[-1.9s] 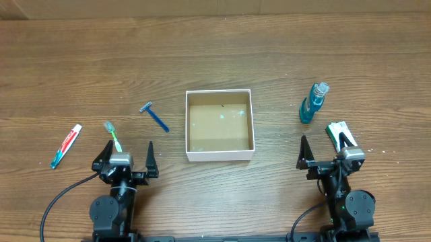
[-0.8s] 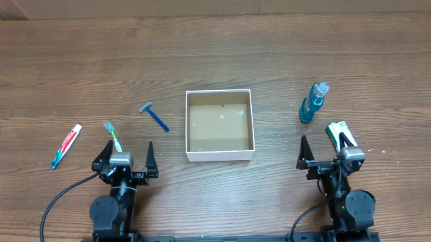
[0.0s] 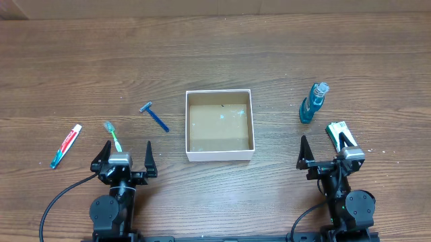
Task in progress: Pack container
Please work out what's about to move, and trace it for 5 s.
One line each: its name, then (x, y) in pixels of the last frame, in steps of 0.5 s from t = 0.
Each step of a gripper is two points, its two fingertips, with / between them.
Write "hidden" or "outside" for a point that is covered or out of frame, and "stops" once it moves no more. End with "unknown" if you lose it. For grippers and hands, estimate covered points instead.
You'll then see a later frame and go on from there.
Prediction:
teal mouthwash bottle: (313, 104) (313, 104) (313, 104) (313, 104) (313, 104) (312, 102) (306, 93) (300, 85) (261, 87) (212, 101) (206, 106)
robot's left gripper: (111, 142)/(148, 142) (111, 146)/(147, 144) (100, 141)/(139, 135) (102, 131)/(141, 125) stops
robot's right gripper: (304, 137)/(339, 134) (303, 138)/(336, 138) (302, 95)/(338, 100) (302, 85)/(339, 90) (300, 95)/(333, 99) (305, 95)/(324, 97) (309, 96)/(320, 97) (310, 93)/(322, 94) (248, 83)/(262, 81) (208, 94)/(221, 93) (201, 99)/(212, 99)

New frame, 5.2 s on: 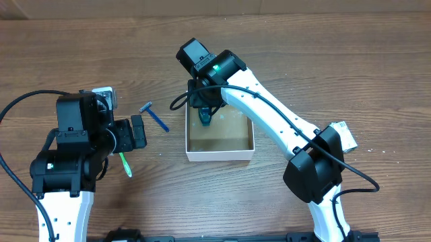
green and white soap packet: (341, 137) (341, 137) hidden hidden (341, 137) (341, 137) (341, 137) (342, 137) (343, 137) (343, 137) (309, 113)
robot's right gripper: (200, 100)/(212, 99) (200, 102)/(212, 101) (196, 103)/(219, 100) (274, 42)/(317, 52) (351, 96)/(386, 116) (340, 132)/(372, 145) (330, 131)/(360, 141) (325, 132)/(354, 142) (333, 134)/(350, 140) (334, 135)/(348, 140) (301, 88)/(317, 90)

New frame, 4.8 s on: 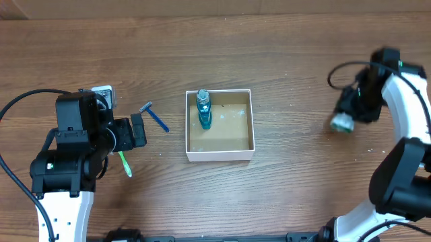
green and white soap packet: (345, 117) (255, 108) (245, 111) (235, 115) stops
robot's left gripper: (103, 129)/(142, 123) (103, 129)/(142, 123) (103, 130)/(142, 124) (103, 130)/(142, 124) (103, 131)/(142, 125) (103, 131)/(142, 125) (103, 131)/(142, 125) (103, 132)/(142, 126) (117, 128)/(149, 116) (137, 117)/(164, 103) (140, 122)/(166, 108)
robot's right gripper: (335, 109)/(349, 114) (237, 101)/(254, 101) (222, 112)/(237, 111) (222, 110)/(240, 111) (221, 111)/(246, 111) (286, 61)/(321, 74) (296, 97)/(331, 107) (298, 102)/(334, 111) (298, 101)/(333, 110) stops

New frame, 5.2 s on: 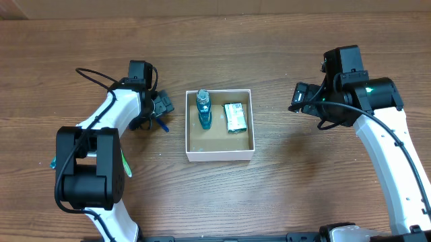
blue razor: (154, 116) (154, 119) (168, 112) (182, 103) hidden hidden (215, 135) stops
robot's left gripper: (140, 122)/(165, 108) (150, 119)/(155, 116) (152, 122)/(153, 121) (187, 90)/(188, 90) (216, 113)/(217, 114) (217, 127)/(223, 133) (189, 94)/(223, 117) (65, 137)/(99, 114) (94, 156)/(122, 138) (107, 156)/(119, 148) (114, 151)/(115, 151)
robot's right gripper: (295, 102)/(330, 111) (295, 102)/(330, 111) (295, 102)/(330, 111) (295, 101)/(330, 110) (333, 97)/(364, 118) stops

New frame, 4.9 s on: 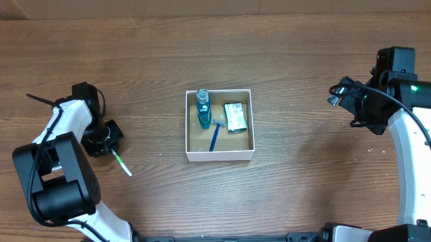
green toothbrush: (114, 152) (129, 146) (191, 113) (217, 126) (220, 134) stops
robot's left gripper: (113, 152)/(114, 151) (117, 142)/(118, 142) (193, 102)/(193, 103) (219, 122)/(219, 122) (206, 109)/(224, 128) (81, 106)/(127, 102) (39, 141)/(73, 121) (53, 151)/(83, 133) (56, 150)/(85, 134) (62, 152)/(87, 138) (77, 147)/(79, 146)

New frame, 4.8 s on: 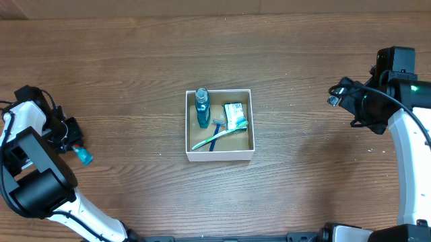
toothpaste tube: (73, 145) (75, 146) (79, 105) (133, 120) (188, 134) (222, 144) (223, 146) stops
robot's left gripper: (73, 148)/(82, 144) (77, 148)/(79, 147) (85, 100)/(87, 99) (195, 100)/(196, 101) (223, 126)/(223, 127) (213, 121)/(226, 137) (121, 80)/(163, 81) (85, 77)/(126, 67) (74, 104)/(119, 95) (79, 154)/(124, 147) (80, 154)/(124, 147)
robot's right gripper: (332, 98)/(364, 118) (332, 98)/(364, 118) (332, 98)/(364, 118) (332, 98)/(364, 118) (332, 98)/(364, 118) (332, 98)/(364, 118) (299, 87)/(334, 96) (289, 64)/(323, 71) (308, 78)/(346, 88) (309, 117)/(344, 127) (303, 119)/(338, 129)

